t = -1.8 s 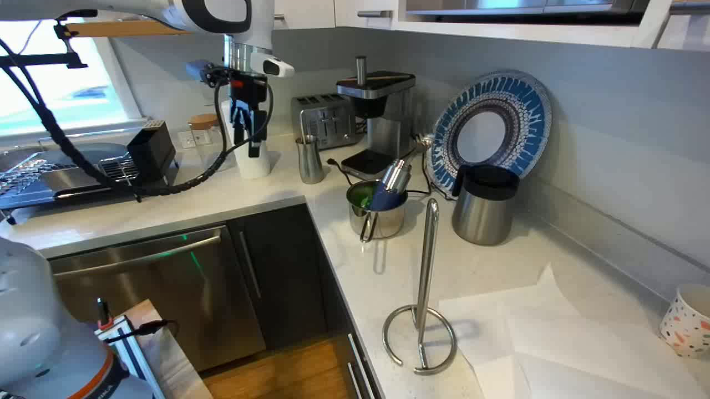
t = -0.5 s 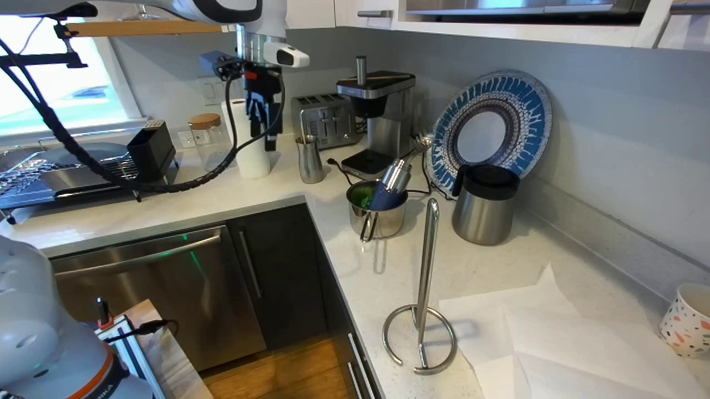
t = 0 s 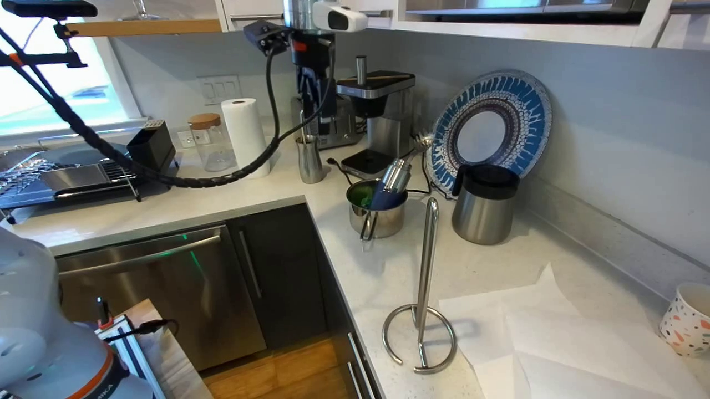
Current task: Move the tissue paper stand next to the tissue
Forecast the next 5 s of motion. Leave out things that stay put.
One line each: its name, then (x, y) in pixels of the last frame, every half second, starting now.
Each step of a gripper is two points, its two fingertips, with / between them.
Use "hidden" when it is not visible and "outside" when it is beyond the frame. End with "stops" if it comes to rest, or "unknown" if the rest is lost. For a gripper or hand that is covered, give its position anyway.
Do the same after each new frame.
chrome paper towel stand: (422, 299) (422, 299) (422, 299) (422, 299) (422, 299) (422, 299) (422, 299) (423, 298) (413, 284) (388, 220) (348, 205)
gripper: (325, 135)/(310, 120) (375, 147)/(340, 140) (422, 168)/(367, 166) (428, 163)/(370, 164) (458, 173)/(393, 182) (470, 197)/(407, 206) (462, 201)/(415, 208) (441, 210)/(429, 212) (426, 199)/(419, 201) (383, 124)/(376, 126) (298, 79)/(291, 80)

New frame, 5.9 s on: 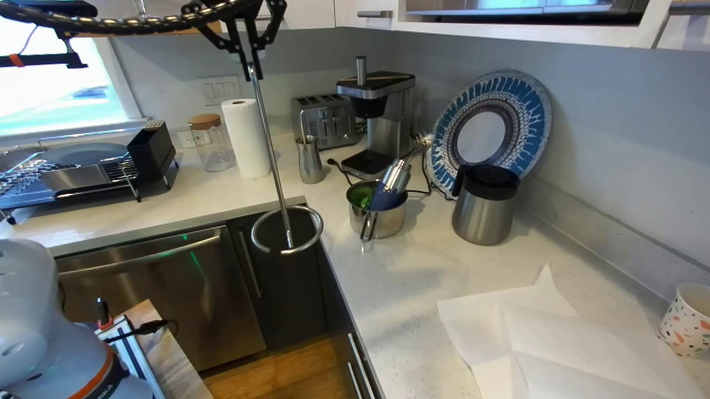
chrome paper towel stand: (280, 181) (256, 159) (232, 138) (217, 125) (219, 126) (220, 126) (247, 134) (269, 142) (275, 146) stops
gripper: (260, 80)/(252, 81) (258, 77)/(250, 78) (199, 45)/(192, 46) (192, 44)/(186, 45) (205, 58)/(199, 58) (205, 55)/(200, 56) (237, 71)/(232, 71) (259, 89)/(255, 89) (263, 92)/(259, 92) (268, 98)/(264, 98) (271, 102)/(267, 102)

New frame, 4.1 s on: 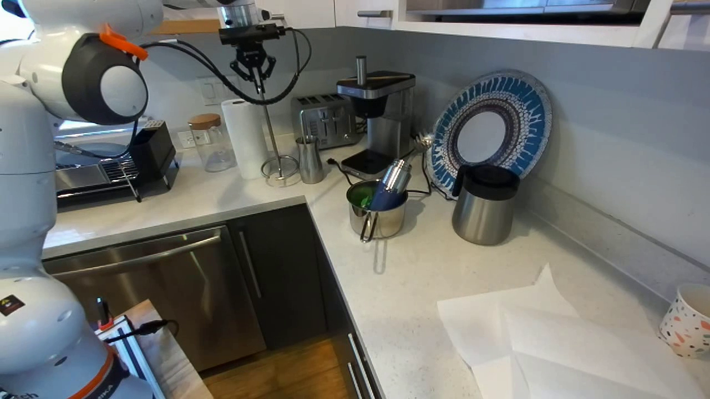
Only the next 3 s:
gripper: (264, 93)/(260, 93) (269, 100)/(266, 100) (271, 101)/(267, 102) (276, 93)/(258, 96) (271, 82)/(241, 83) (257, 74)/(224, 69) (245, 102)/(212, 95)

